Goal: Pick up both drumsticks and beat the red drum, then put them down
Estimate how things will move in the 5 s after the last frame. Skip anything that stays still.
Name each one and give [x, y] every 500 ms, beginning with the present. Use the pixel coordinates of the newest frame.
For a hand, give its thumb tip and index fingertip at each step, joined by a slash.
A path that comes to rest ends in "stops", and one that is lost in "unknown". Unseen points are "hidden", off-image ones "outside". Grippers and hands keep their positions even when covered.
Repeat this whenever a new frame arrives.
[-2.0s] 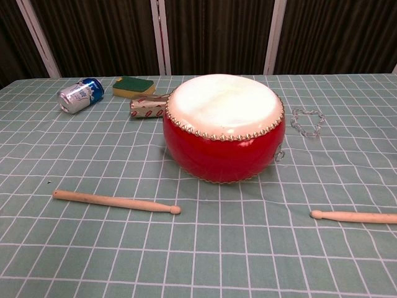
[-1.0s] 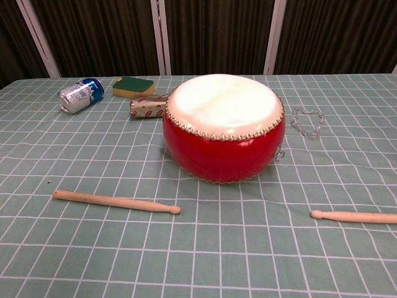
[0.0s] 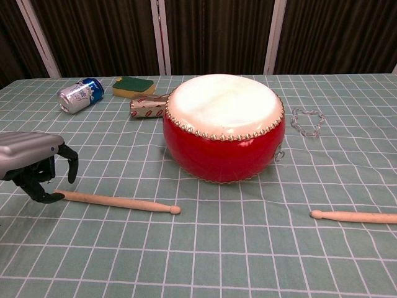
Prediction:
wooden drumstick: [116, 202] [116, 202] [116, 202] [101, 158] [37, 109] [28, 104] [25, 102] stops
wooden drumstick: [375, 218] [375, 218] [375, 218] [375, 218] [375, 218] [375, 218] [375, 218] [375, 218] [375, 218] [375, 217] [368, 207]
left robot hand: [63, 196]/[71, 182] [84, 203]/[89, 191] [91, 204]/[93, 195] [69, 164]/[69, 153] outside outside outside outside outside outside outside

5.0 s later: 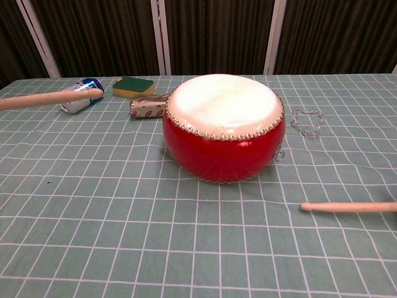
wooden drumstick: [27, 101] [25, 95] [21, 69] [17, 31] [18, 10] [20, 6] [17, 5] [25, 8] [29, 9] [71, 21] [145, 40]
wooden drumstick: [368, 207] [385, 164] [395, 90] [371, 57] [326, 68] [296, 65] [277, 53] [283, 90] [319, 35] [360, 22] [386, 17]
left robot hand: outside outside outside outside outside outside outside outside outside [42, 36]/[40, 19] [119, 49]/[118, 33]
right robot hand: outside outside outside outside [345, 78]/[347, 65] [322, 72]/[325, 59] [304, 65]/[307, 52] [311, 103]/[309, 90] [345, 42]/[347, 26] [388, 29]/[391, 14] outside

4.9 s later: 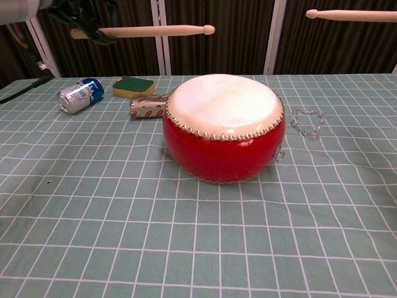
wooden drumstick: [142, 32] [156, 71] [169, 74] [139, 26] [67, 3] [23, 3] [8, 2] [19, 2] [81, 15] [158, 32] [164, 92]
wooden drumstick: [385, 17] [391, 19] [395, 15] [390, 13] [364, 21] [328, 38] [317, 73] [339, 52] [371, 13] [392, 14] [395, 26]
left robot hand: [117, 40]/[115, 24] [131, 82]/[132, 69] [144, 83]/[146, 70] [118, 33]/[117, 20] [39, 22]/[36, 7] outside outside [9, 23]/[5, 4] [56, 33]/[53, 14] [130, 44]/[130, 27] [138, 102]/[140, 91]
right robot hand: outside outside outside outside [378, 33]/[382, 17] [356, 47]/[359, 32] [342, 78]/[341, 66] [367, 58]/[367, 44] outside outside outside

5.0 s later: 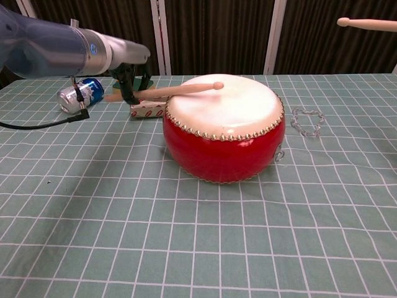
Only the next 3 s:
wooden drumstick: [164, 92] [154, 78] [90, 96] [67, 128] [79, 168] [93, 192] [94, 192]
wooden drumstick: [395, 26] [395, 18] [395, 61] [395, 125] [395, 180] [395, 197] [395, 216]
left robot hand: [138, 102]/[140, 91] [129, 79]/[135, 67] [63, 106]/[65, 92] [40, 141]/[39, 127] [49, 176]/[50, 162] [55, 190]/[63, 169] [40, 189]/[61, 151]

